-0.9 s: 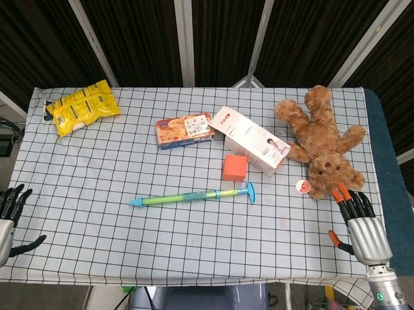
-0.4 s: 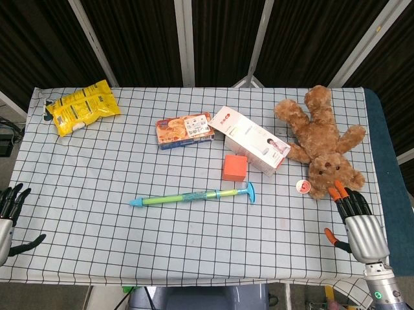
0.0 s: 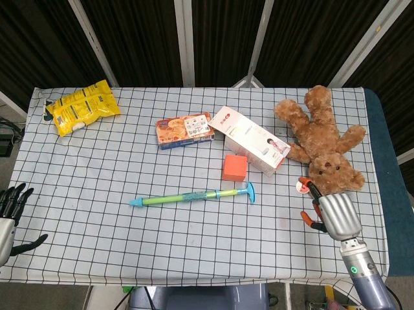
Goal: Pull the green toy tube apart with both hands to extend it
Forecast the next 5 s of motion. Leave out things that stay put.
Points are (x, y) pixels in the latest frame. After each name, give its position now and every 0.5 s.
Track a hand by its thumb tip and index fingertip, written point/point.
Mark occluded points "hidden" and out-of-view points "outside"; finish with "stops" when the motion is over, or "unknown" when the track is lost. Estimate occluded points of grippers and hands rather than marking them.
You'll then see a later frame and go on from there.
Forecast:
green and blue toy tube: (193, 196) (193, 196) (193, 196) (193, 196) (193, 197) (197, 197) (212, 196) (216, 199) (218, 201) stops
left robot hand: (47, 235)/(33, 189) (50, 236)/(38, 190) (50, 236)/(37, 189) (51, 235)/(38, 188) (52, 235)/(38, 188) (52, 235)/(38, 188) (59, 238)/(48, 191) (88, 220)/(85, 180) (123, 207)/(126, 175) (152, 207)/(156, 183) (165, 208)/(169, 188)
right robot hand: (302, 213)/(300, 179) (257, 207)/(250, 185) (235, 205)/(228, 187) (236, 200)/(231, 184) (241, 200)/(236, 187) (244, 201)/(241, 188) (261, 201)/(257, 188) (264, 205)/(261, 192) (267, 207)/(264, 193) stops

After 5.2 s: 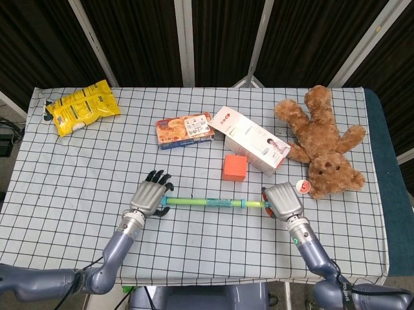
green and blue toy tube: (218, 203) (220, 203) (220, 203) (218, 201) (216, 199) (215, 198) (218, 195) (220, 193) (223, 194) (225, 200) (224, 202)
left robot hand: (169, 208)/(173, 189) (171, 207)/(173, 193) (172, 207)/(172, 196) (168, 205)/(168, 195) (158, 204)/(158, 193) (146, 203)/(146, 191) (137, 200)/(136, 189) (131, 199)/(131, 188) (129, 200)/(129, 185) (128, 210)/(134, 174) (119, 218)/(123, 178)
right robot hand: (267, 209)/(263, 195) (268, 209)/(265, 195) (268, 208)/(265, 195) (271, 206)/(268, 193) (277, 204)/(275, 190) (287, 203)/(285, 189) (301, 201)/(300, 187) (311, 199)/(312, 184) (318, 198)/(318, 181) (323, 201)/(320, 174) (331, 209)/(327, 171)

